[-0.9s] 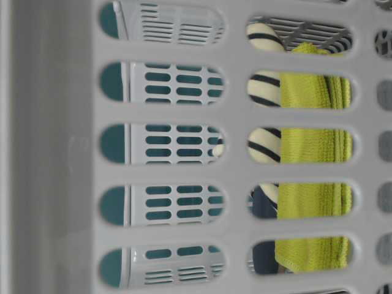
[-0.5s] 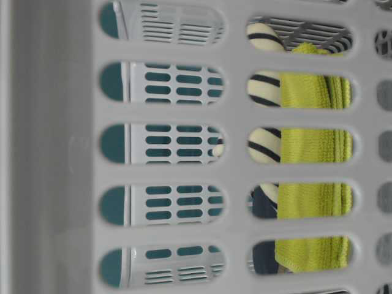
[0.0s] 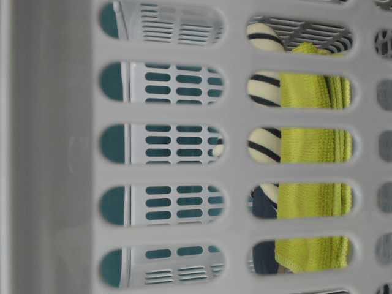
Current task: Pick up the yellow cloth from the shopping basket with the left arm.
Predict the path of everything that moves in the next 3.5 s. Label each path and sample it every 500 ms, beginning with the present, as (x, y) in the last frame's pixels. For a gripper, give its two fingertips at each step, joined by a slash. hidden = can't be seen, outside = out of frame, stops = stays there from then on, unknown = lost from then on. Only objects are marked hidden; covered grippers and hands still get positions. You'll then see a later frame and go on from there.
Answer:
yellow cloth: (314, 159) (314, 159) (314, 159) (315, 160) (315, 160) (141, 170) hidden hidden
black robot gripper: outside outside (183, 191)/(183, 179) (262, 174)/(258, 179) (342, 157)/(333, 179) (153, 167)/(152, 178) outside outside

